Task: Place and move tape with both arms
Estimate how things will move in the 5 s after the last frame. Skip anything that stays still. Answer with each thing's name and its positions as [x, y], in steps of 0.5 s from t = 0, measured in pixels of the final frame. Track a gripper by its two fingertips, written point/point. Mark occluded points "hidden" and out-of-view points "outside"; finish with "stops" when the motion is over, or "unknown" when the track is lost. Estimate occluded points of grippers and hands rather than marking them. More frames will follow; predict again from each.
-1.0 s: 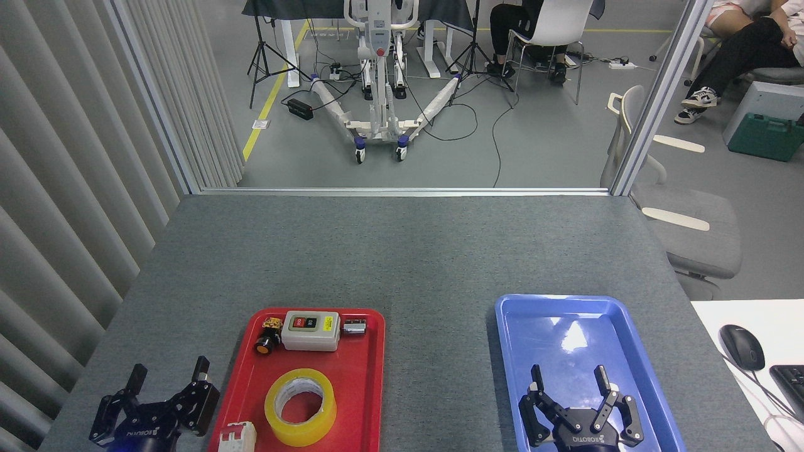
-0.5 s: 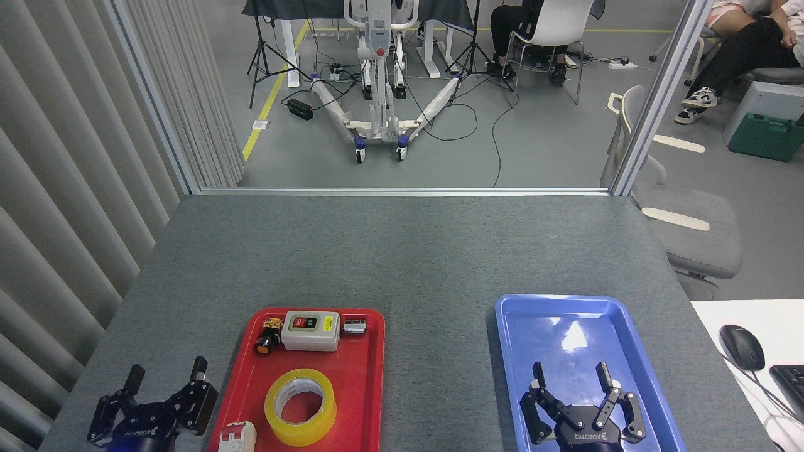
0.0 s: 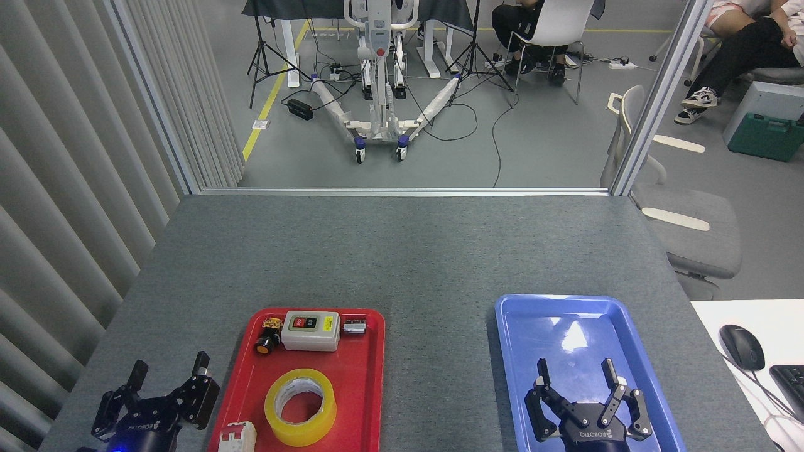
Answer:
yellow tape roll: [300, 407] [300, 407] [300, 407] [300, 407] [300, 407] [302, 405] [335, 378] [408, 363] [446, 368] stops
robot's left gripper: [143, 360]/[200, 350] [187, 364]/[238, 358] [235, 358]/[281, 364] [245, 362]/[290, 373] [264, 372]/[303, 389] [289, 388]/[289, 388] [318, 364]/[318, 364] [405, 338]/[405, 338] [439, 348]/[439, 348] stops
robot's right gripper: [602, 359]/[542, 360] [603, 359]/[543, 360] [604, 359]/[544, 359] [605, 363]/[545, 363] [606, 364]/[546, 364] [605, 370]/[545, 369] [611, 370]/[550, 369] [614, 367]/[553, 367] [560, 357]/[506, 379] [541, 376]/[503, 423] [474, 392]/[451, 430]

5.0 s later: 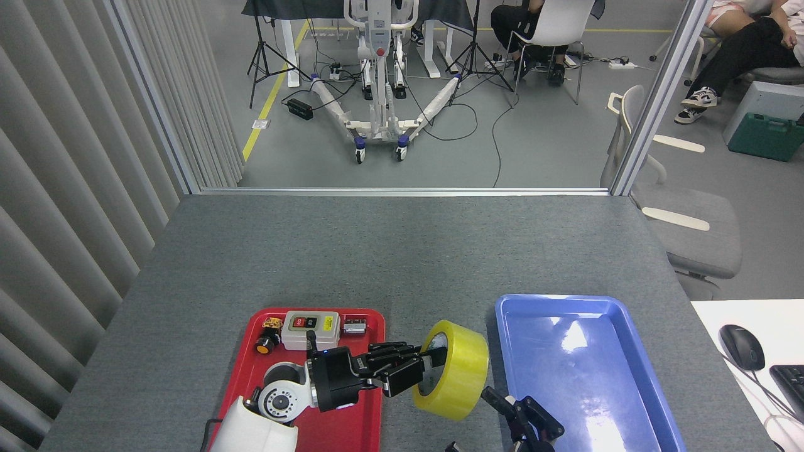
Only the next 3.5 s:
yellow tape roll: [450, 370] [454, 382] [478, 373] [584, 359] [593, 380] [593, 395] stops
robot's left gripper: [444, 350]/[444, 350] [450, 366]/[450, 366] [419, 345]/[436, 364] [295, 321]/[334, 335] [242, 340]/[296, 347] [214, 336]/[270, 342] stops
robot's right gripper: [476, 392]/[451, 432] [455, 402]/[451, 409] [464, 395]/[462, 398] [557, 362]/[554, 362] [609, 395]/[557, 392] [626, 354]/[572, 351] [641, 342]/[584, 340] [641, 352]/[583, 350]

